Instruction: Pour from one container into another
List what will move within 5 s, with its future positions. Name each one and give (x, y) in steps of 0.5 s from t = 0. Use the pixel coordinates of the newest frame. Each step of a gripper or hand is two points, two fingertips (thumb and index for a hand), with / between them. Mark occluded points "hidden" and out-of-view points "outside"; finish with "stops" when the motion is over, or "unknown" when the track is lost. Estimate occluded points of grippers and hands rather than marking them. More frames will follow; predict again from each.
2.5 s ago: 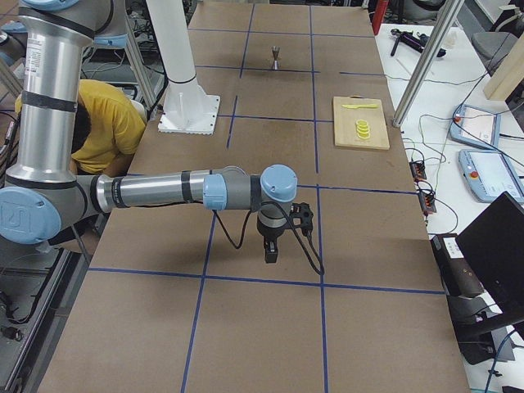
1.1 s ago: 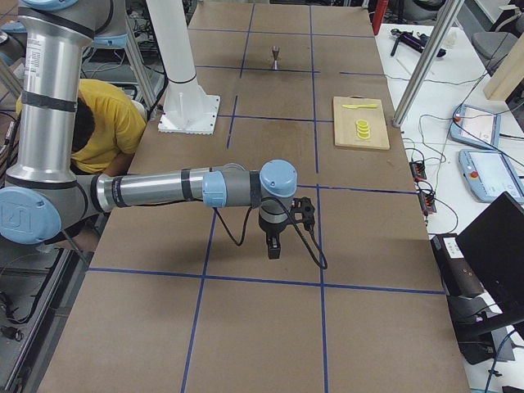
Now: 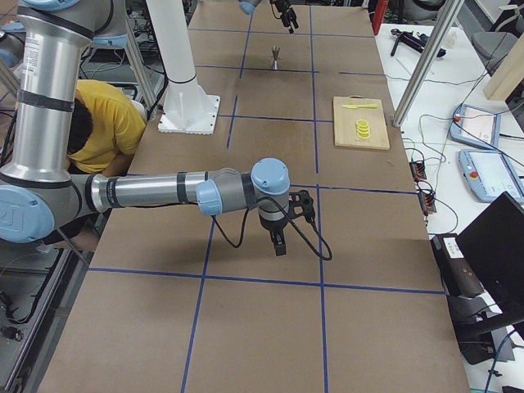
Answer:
robot's left gripper: (294, 35)/(289, 39) (293, 33)/(289, 39) (285, 38)/(281, 45) (276, 43)/(272, 51) (272, 51)/(268, 60) (271, 57)/(268, 65) (271, 61)/(268, 69) (272, 61)/(269, 70) (273, 62)/(271, 70) stops

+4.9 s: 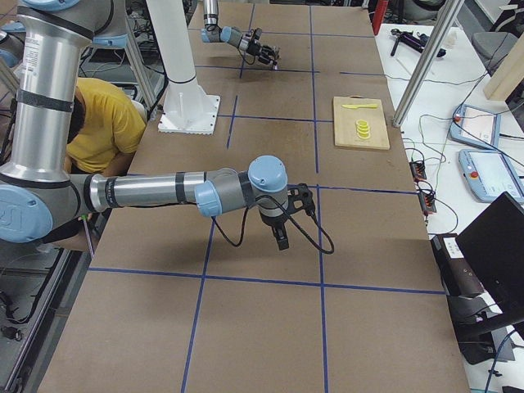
steel jigger: (275, 57) (275, 57) (276, 57) (277, 56) (279, 54) (282, 52) (285, 50) stops
hand (person's right) on the left: outside (79, 224)/(70, 231) outside outside outside outside outside outside outside (89, 228)/(86, 234) (88, 229)/(84, 235)
hand (person's left) on the right: outside outside (83, 220)/(91, 232) (80, 222)/(86, 233) outside outside outside outside outside outside (77, 205)/(84, 219)
robot's left gripper: (275, 63)/(274, 69) (276, 65)/(275, 69) (277, 65)/(277, 67) (278, 64)/(278, 66) (280, 63)/(279, 65) (282, 60)/(281, 62) (285, 58)/(285, 60) stops
robot's right gripper: (274, 219)/(282, 245) (274, 219)/(282, 244) (275, 217)/(283, 243) (277, 201)/(286, 225) (269, 179)/(277, 201) (264, 171)/(271, 189) (258, 171)/(263, 188) (259, 173)/(260, 191) (263, 173)/(264, 190) (266, 174)/(266, 191) (272, 174)/(273, 190)

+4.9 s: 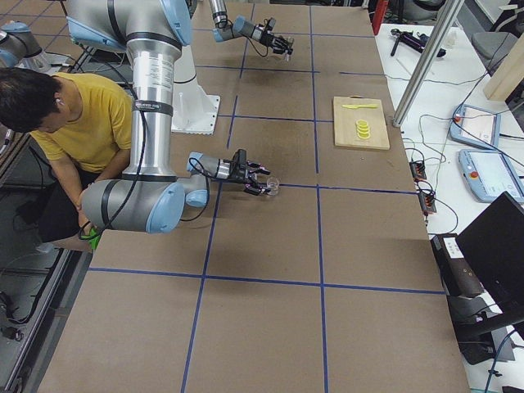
steel jigger: (288, 49) (288, 49) (288, 49) (288, 49) (290, 51) (292, 56) (294, 68) (295, 80) (294, 92) (293, 97) (292, 99)
small clear glass cup: (273, 187) (274, 185) (275, 182) (277, 179) (289, 151) (298, 123) (299, 102) (301, 85) (304, 77) stops
robot's left gripper: (289, 57)/(289, 59) (289, 57)/(289, 59) (289, 57)/(289, 59) (289, 57)/(289, 59) (290, 57)/(289, 59) (293, 64)/(292, 66) (297, 73)/(295, 76) (298, 90)/(296, 93) (296, 102)/(295, 105) (295, 105)/(293, 108) (294, 108)/(293, 110)
robot's right gripper: (270, 175)/(271, 191) (276, 175)/(276, 191) (278, 179)/(278, 190) (280, 178)/(280, 186) (292, 153)/(293, 161) (303, 115)/(305, 122) (302, 92)/(305, 97) (301, 88)/(305, 91) (305, 82)/(310, 84) (307, 77)/(312, 76) (307, 77)/(312, 75)

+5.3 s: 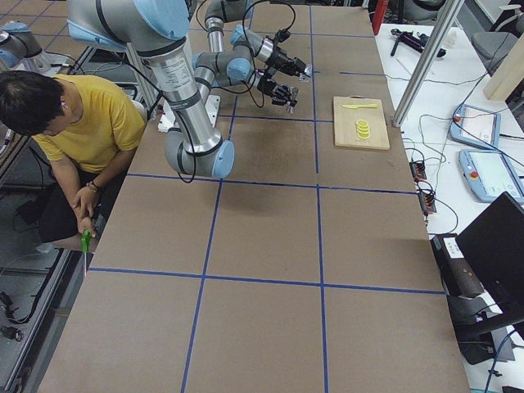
hand (person's right) on the left: (93, 231)/(84, 235) (96, 228)/(88, 235) (99, 225)/(92, 235) (96, 229)/(92, 244) (98, 231)/(93, 246) (99, 231)/(94, 245) (99, 231)/(94, 244) (99, 231)/(93, 245) (100, 230)/(94, 243) (101, 228)/(96, 241) (102, 226)/(98, 239)
hand (person's left) on the right: (73, 205)/(82, 218) (75, 205)/(85, 216) (78, 205)/(88, 214) stops

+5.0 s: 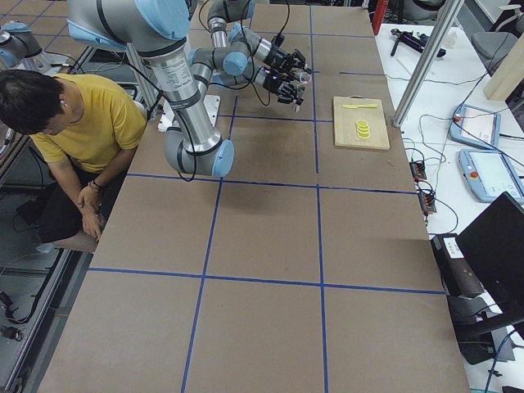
steel jigger: (298, 98) (299, 98) (301, 93) (304, 78) (300, 63) (296, 48) (292, 36) (287, 40) (282, 45) (278, 48) (277, 48)
small clear glass cup: (303, 77) (302, 74) (302, 74) (301, 81) (297, 96) (294, 112) (292, 124) stops
hand (person's right) on the left: (102, 226)/(98, 239) (103, 225)/(99, 239) (102, 227)/(97, 241) (100, 232)/(92, 246) (100, 232)/(92, 246) (100, 232)/(92, 246) (100, 232)/(92, 246) (100, 231)/(91, 246) (99, 230)/(91, 246) (98, 229)/(90, 245) (96, 228)/(87, 240)
robot's left gripper: (301, 106)/(299, 109) (301, 106)/(299, 108) (304, 102)/(303, 104) (307, 85)/(306, 87) (306, 74)/(304, 76) (301, 58)/(300, 60) (293, 43)/(293, 44) (288, 47)/(287, 48) (281, 53)/(280, 55) (279, 56)/(278, 57) (278, 57)/(277, 58)
robot's right gripper: (305, 82)/(311, 74) (304, 81)/(310, 74) (302, 77)/(308, 72) (301, 82)/(304, 84) (297, 102)/(299, 108) (294, 121)/(296, 127) stops

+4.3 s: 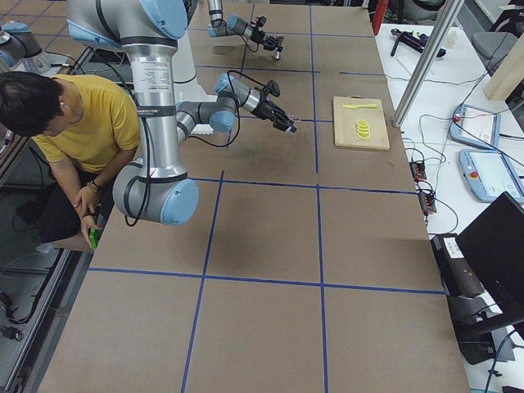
small clear glass cup: (292, 124) (292, 124) (292, 124) (292, 123) (292, 122) (292, 121) (291, 132) (291, 143) (290, 156) (288, 170) (286, 183)
hand (person's right) on the left: (99, 229)/(91, 246) (97, 228)/(88, 242) (94, 227)/(86, 237) (92, 229)/(83, 236) (90, 234)/(81, 240) (88, 238)/(79, 244) (86, 234)/(78, 242) (85, 230)/(77, 241) stops
robot's left gripper: (279, 55)/(278, 57) (278, 56)/(277, 58) (277, 57)/(276, 59) (277, 55)/(274, 60) (274, 53)/(269, 59) (265, 53)/(259, 59) (259, 42)/(252, 47) (262, 33)/(255, 38) (278, 21)/(271, 28) (283, 17)/(277, 21) (285, 14)/(279, 19)
robot's right gripper: (294, 125)/(296, 131) (294, 124)/(296, 131) (294, 124)/(296, 130) (294, 122)/(296, 128) (294, 121)/(296, 128) (293, 120)/(295, 126) (294, 124)/(295, 130) (296, 136)/(296, 143) (293, 154)/(293, 162) (291, 170)/(291, 179) (290, 179)/(290, 188)

